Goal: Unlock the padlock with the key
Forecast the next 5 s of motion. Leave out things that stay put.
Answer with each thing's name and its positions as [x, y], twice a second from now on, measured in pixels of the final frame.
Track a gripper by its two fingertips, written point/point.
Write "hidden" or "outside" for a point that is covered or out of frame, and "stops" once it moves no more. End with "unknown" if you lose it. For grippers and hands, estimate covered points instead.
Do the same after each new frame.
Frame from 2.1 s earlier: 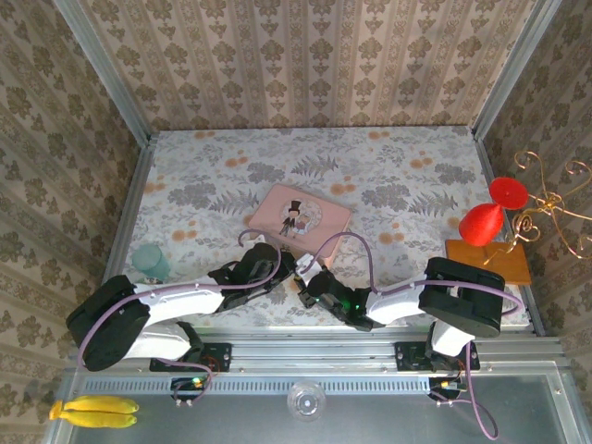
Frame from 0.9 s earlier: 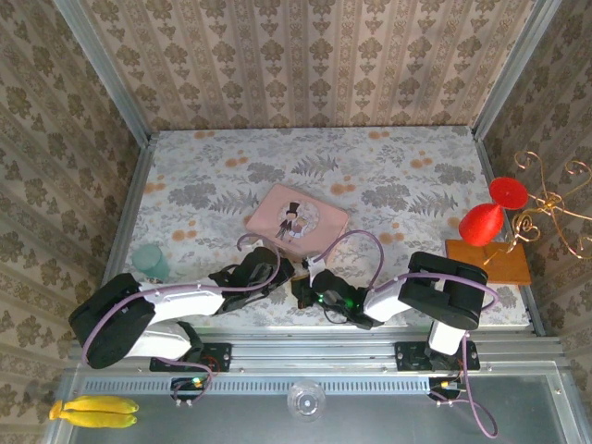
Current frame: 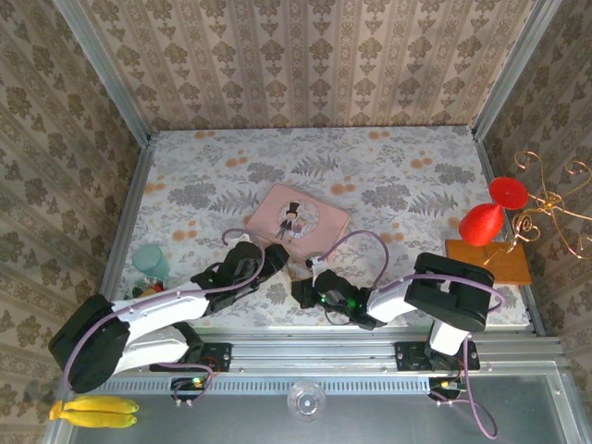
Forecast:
pink tin box: [297, 225] [297, 225] [310, 210] stops
brass padlock: [290, 269] [286, 269] [302, 255] [304, 254] [304, 253] [304, 253] [303, 254] [304, 254] [305, 254] [305, 253] [310, 250]
robot's left gripper: [274, 261]/[285, 251] [257, 256]/[272, 248] [246, 245]/[263, 241] [245, 230]/[264, 228] [246, 229]/[264, 226] [253, 224]/[271, 221] [255, 225]/[272, 223] [255, 225]/[272, 222] [256, 226]/[273, 223] [260, 226]/[276, 222] [265, 228]/[281, 223]
robot's right gripper: [292, 284]/[295, 284] [295, 280]/[306, 277] [317, 242]/[331, 242] [309, 255]/[322, 255] [311, 255]/[320, 256] [310, 246]/[316, 247] [310, 244]/[313, 245] [307, 241]/[311, 242] [309, 241]/[309, 241] [311, 240]/[311, 240] [317, 237]/[317, 238]

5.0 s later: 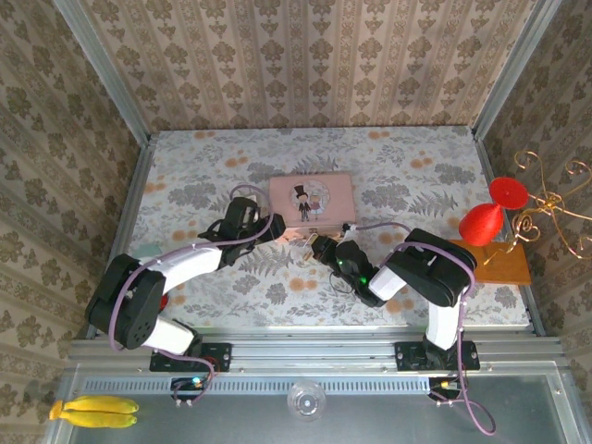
brass padlock: [310, 250] [314, 245] [317, 240] [322, 236] [327, 232] [333, 229] [339, 231] [345, 237] [351, 242] [359, 252] [372, 280]
robot's left gripper: [265, 228]/[281, 223] [268, 229]/[283, 223] [270, 230]/[286, 224] [272, 232]/[288, 226] [273, 232]/[288, 226] [273, 232]/[288, 226] [273, 232]/[288, 226] [269, 231]/[286, 225] [252, 237]/[271, 234] [252, 241]/[272, 246] [238, 249]/[259, 257]
robot's right gripper: [317, 237]/[317, 238] [321, 235]/[322, 235] [325, 232]/[325, 233] [329, 229]/[329, 229] [328, 227]/[329, 228] [336, 226]/[336, 226] [342, 227]/[342, 227] [360, 235]/[360, 235] [357, 228]/[357, 229] [359, 239]/[360, 239] [371, 265]/[372, 265]

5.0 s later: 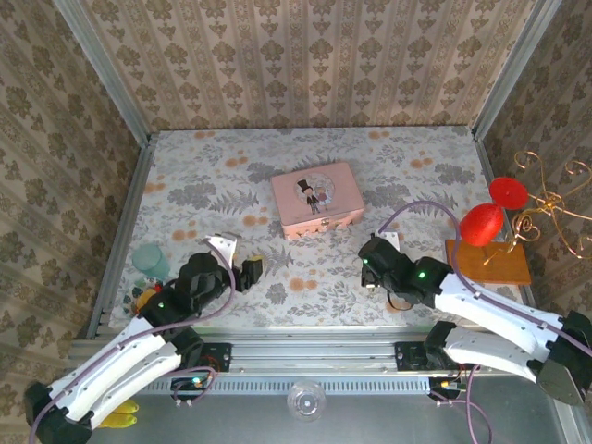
brass padlock: [372, 280] [375, 286] [379, 291] stops
robot's left gripper: [238, 249]/[259, 257] [233, 249]/[255, 257] [232, 249]/[255, 257] [232, 249]/[254, 257] [226, 249]/[249, 256] [199, 227]/[234, 228] [192, 208]/[231, 208] [169, 218]/[205, 215] [174, 215]/[207, 214] [172, 210]/[205, 208] [172, 210]/[205, 208]
robot's right gripper: [371, 265]/[372, 265] [380, 273]/[381, 273] [386, 283]/[387, 283] [380, 282]/[391, 281] [367, 272]/[382, 270] [357, 230]/[379, 224] [362, 228]/[398, 216] [364, 238]/[400, 223] [382, 233]/[418, 223] [388, 229]/[424, 222] [394, 221]/[427, 217]

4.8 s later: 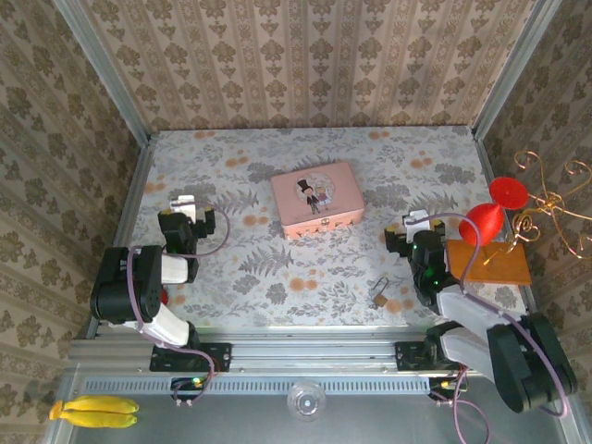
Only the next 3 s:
red goblet: [491, 212] [496, 209] [503, 207] stops
robot's right gripper: [394, 226]/[429, 221] [391, 211]/[423, 206] [395, 202]/[427, 202] stops

